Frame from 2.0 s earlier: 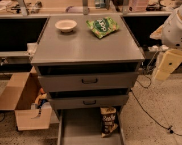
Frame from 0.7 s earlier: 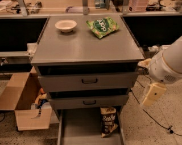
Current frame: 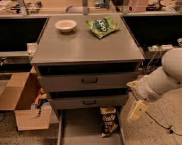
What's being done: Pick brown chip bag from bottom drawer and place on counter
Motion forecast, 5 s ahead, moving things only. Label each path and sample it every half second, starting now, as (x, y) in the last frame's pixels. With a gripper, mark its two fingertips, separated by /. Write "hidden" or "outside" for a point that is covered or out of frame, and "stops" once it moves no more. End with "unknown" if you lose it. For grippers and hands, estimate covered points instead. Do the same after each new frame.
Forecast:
robot gripper: (130, 121)/(127, 84) (125, 126)/(123, 93) (124, 129)/(123, 96) (122, 131)/(124, 100) (119, 130)/(124, 102) (117, 131)/(123, 106) (116, 133)/(123, 111) (116, 132)/(123, 111) (116, 130)/(124, 112) (117, 128)/(125, 112) (115, 127)/(123, 112)

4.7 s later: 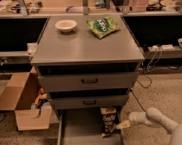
brown chip bag: (108, 121) (108, 121) (108, 121) (108, 121) (108, 121) (107, 121) (107, 120) (108, 120) (113, 120) (113, 118) (113, 116)
robot gripper: (117, 127)/(125, 112) (114, 127)/(122, 112) (112, 127)/(119, 111) (110, 127)/(117, 112) (110, 124)/(116, 112) (110, 121)/(114, 115) (111, 120)/(113, 116) (113, 119)/(115, 117) (119, 120)/(120, 117) (119, 118)/(120, 114) (119, 115)/(120, 112)

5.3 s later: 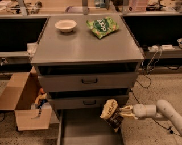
brown chip bag: (113, 114) (113, 113) (113, 112) (111, 103) (109, 95) (108, 85) (107, 76) (108, 58) (111, 56) (106, 43) (104, 28)
robot gripper: (119, 114)/(120, 110) (120, 112)/(120, 108) (120, 110)/(121, 106) (118, 101)/(119, 97) (117, 92)/(117, 88) (116, 83)/(117, 78) (116, 74)/(117, 69) (117, 56)/(118, 51) (120, 54)/(121, 48) (116, 41)/(117, 35) (114, 24)/(116, 19)

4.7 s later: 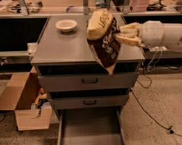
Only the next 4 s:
brown chip bag: (104, 39) (103, 22) (104, 15) (105, 16) (106, 20) (106, 24) (106, 27) (104, 29) (101, 32)
robot gripper: (114, 37)/(116, 31) (114, 18)/(116, 13) (114, 11)/(116, 7) (113, 12)/(115, 8) (113, 15)/(115, 11) (113, 18)/(115, 14) (112, 20)/(115, 15) (111, 23)/(117, 13) (111, 31)/(124, 7)

